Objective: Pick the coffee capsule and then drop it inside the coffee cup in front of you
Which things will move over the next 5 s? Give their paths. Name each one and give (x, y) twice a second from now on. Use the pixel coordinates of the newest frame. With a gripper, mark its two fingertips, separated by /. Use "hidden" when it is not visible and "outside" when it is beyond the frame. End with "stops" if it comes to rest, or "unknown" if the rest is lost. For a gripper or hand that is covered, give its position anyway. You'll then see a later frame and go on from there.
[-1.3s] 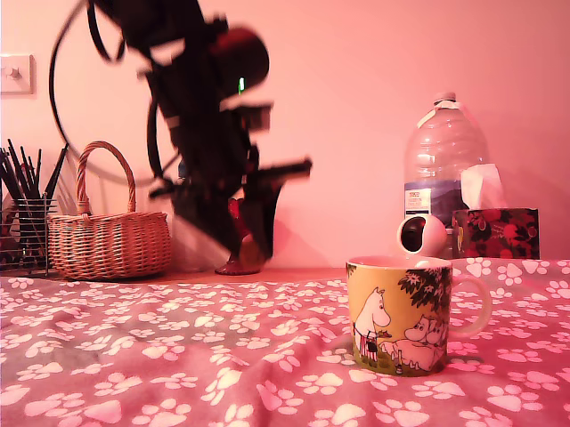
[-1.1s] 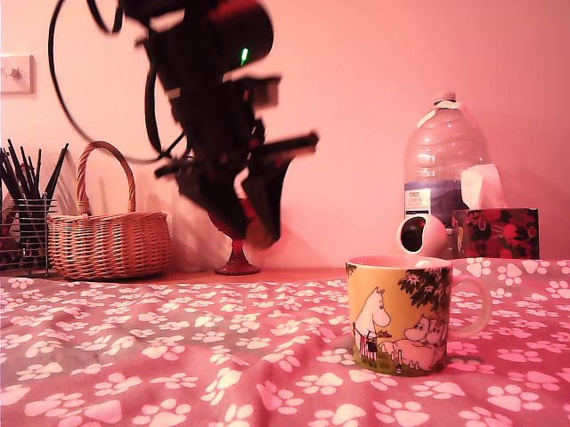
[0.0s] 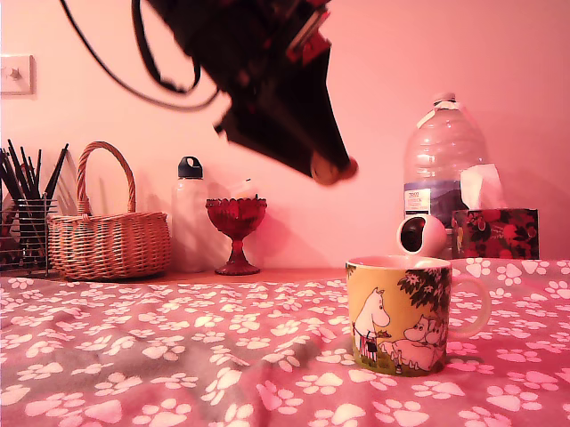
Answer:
coffee capsule: (333, 167) (352, 178) (368, 185) (393, 213) (374, 242) (381, 250) (388, 255) (389, 255) hidden hidden hidden
gripper: (325, 176)/(343, 165) (348, 213)/(363, 206) (362, 191)/(377, 185) (390, 217)/(407, 213) (368, 245)/(387, 244) (381, 259)/(402, 259) (382, 259)/(402, 260) (382, 259)/(402, 260) (373, 262)/(409, 262) (363, 260)/(422, 258) (352, 201)/(383, 193)

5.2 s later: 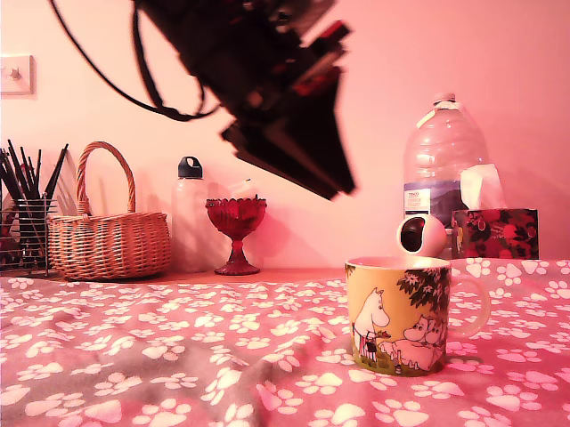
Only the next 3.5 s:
gripper: (334, 195)/(351, 191) (234, 167)/(234, 167) (113, 196)/(114, 196) (29, 222)/(29, 222) outside outside outside outside

